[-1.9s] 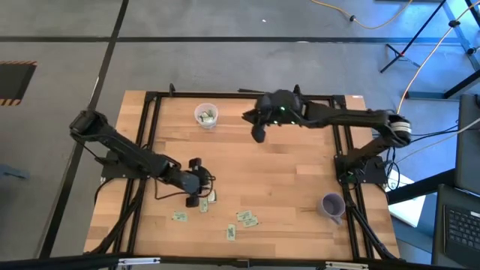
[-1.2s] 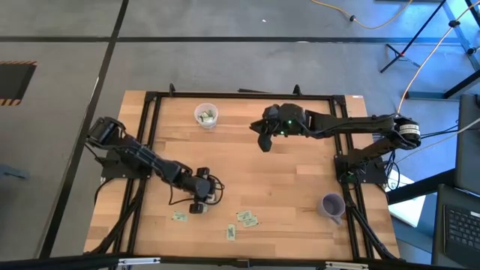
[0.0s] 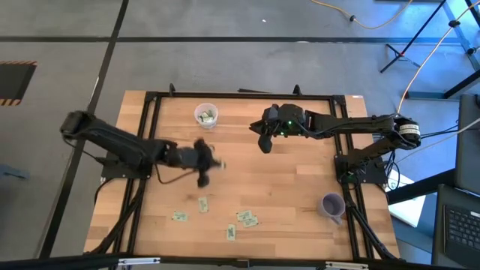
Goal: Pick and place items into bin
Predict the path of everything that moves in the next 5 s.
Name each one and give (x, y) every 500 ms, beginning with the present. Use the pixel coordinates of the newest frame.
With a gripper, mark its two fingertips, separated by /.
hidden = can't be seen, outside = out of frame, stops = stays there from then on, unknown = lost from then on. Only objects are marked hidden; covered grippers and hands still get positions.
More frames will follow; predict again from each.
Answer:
small green packet: (221, 164) (209, 115) hidden hidden (207, 116) stops
robot's left gripper: (221, 164)/(221, 164) (209, 112)/(209, 112) (208, 113)/(208, 113) (209, 113)/(211, 114) (221, 173)/(220, 176) (209, 199)/(207, 202) (204, 204)/(203, 207) (203, 204)/(203, 205) (204, 205)/(204, 205) (210, 199)/(209, 200) (204, 204)/(202, 207)

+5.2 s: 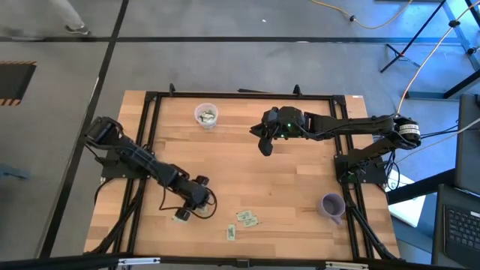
small green packet: (202, 205) (203, 202) (204, 200) (209, 149) (206, 118) hidden hidden (208, 116) stops
robot's left gripper: (203, 204)/(202, 207) (203, 205)/(202, 206) (201, 204)/(201, 204) (216, 151)/(216, 151) (206, 114)/(206, 114) (209, 113)/(209, 113) (209, 112)/(210, 113) (217, 130)/(217, 134) (205, 193)/(204, 197) (187, 211)/(186, 215) (186, 214)/(185, 218)

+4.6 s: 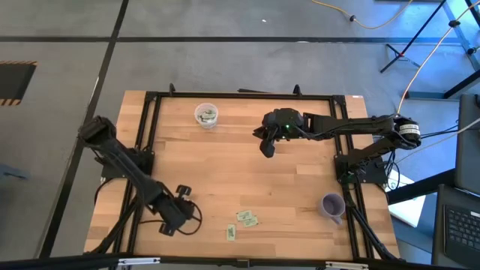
robot's left gripper: (186, 213)/(185, 217) (186, 214)/(185, 218) (185, 216)/(185, 216) (204, 192)/(204, 192) (210, 109)/(210, 109) (211, 107)/(211, 107) (210, 110)/(211, 111) (215, 111)/(217, 114) (218, 138)/(218, 142) (218, 148)/(219, 151) (218, 149)/(218, 153)
robot's right gripper: (253, 134)/(254, 132) (253, 134)/(254, 131) (253, 134)/(254, 131) (253, 134)/(254, 131) (252, 134)/(253, 131) (253, 134)/(254, 131) (253, 135)/(254, 132) (250, 151)/(250, 148) (249, 200)/(248, 197) (245, 215)/(243, 211) (247, 220)/(245, 212)

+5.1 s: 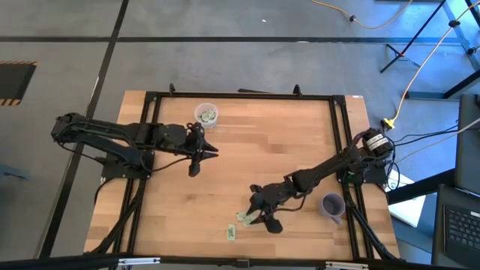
small green packet: (245, 215) (245, 215) (245, 215) (245, 215) (243, 214) (241, 201) (235, 151) (221, 106) (209, 105) (208, 111) (207, 113)
robot's left gripper: (218, 151)/(218, 155) (207, 158)/(207, 162) (202, 162)/(202, 166) (202, 162)/(202, 166) (202, 162)/(202, 166) (202, 162)/(202, 166) (202, 156)/(202, 160) (200, 149)/(201, 152) (199, 144)/(200, 148) stops
robot's right gripper: (250, 224)/(246, 216) (248, 216)/(246, 207) (250, 216)/(248, 209) (250, 215)/(248, 210) (250, 214)/(249, 210) (249, 209)/(249, 209) (241, 153)/(241, 153) (224, 98)/(224, 98) (212, 109)/(212, 109) (212, 114)/(212, 113) (212, 114)/(212, 111)

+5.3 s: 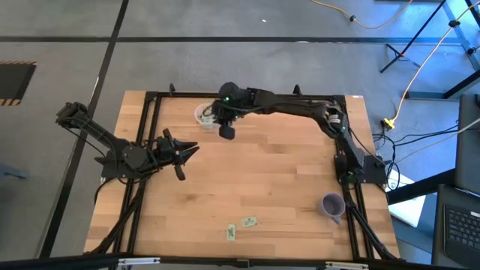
small green packet: (249, 221) (249, 221) (249, 221) (249, 221) (249, 222) (248, 213) (234, 169) (212, 104) (207, 107) (206, 112) (207, 115)
robot's right gripper: (213, 122)/(213, 119) (226, 161)/(226, 157) (249, 213)/(247, 209) (253, 222)/(251, 219) (254, 221)/(253, 220) (253, 218)/(253, 218) (239, 181)/(239, 181) (217, 110)/(217, 110) (208, 107)/(208, 107) (210, 115)/(210, 114) (211, 114)/(212, 111)

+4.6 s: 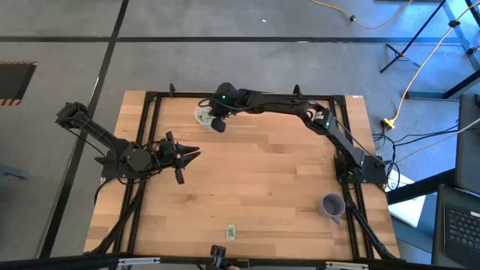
small green packet: (231, 232) (231, 232) (231, 232) (231, 232) (231, 232) (231, 232) (231, 232) (231, 232) (230, 232) (228, 196) (214, 134)
robot's left gripper: (200, 149)/(201, 152) (200, 149)/(201, 152) (205, 158)/(205, 162) (225, 201)/(222, 206) (237, 220)/(233, 225) (233, 227)/(230, 231) (232, 227)/(231, 228) (230, 225)/(228, 227) (228, 226)/(227, 228) (236, 211)/(236, 211) (213, 126)/(213, 126)
robot's right gripper: (209, 114)/(209, 113) (211, 113)/(212, 110) (237, 122)/(238, 119) (274, 139)/(275, 136) (281, 146)/(282, 143) (282, 147)/(283, 143) (282, 147)/(283, 143) (283, 147)/(284, 144) (284, 148)/(285, 145) (284, 148)/(285, 145) (281, 140)/(282, 137)

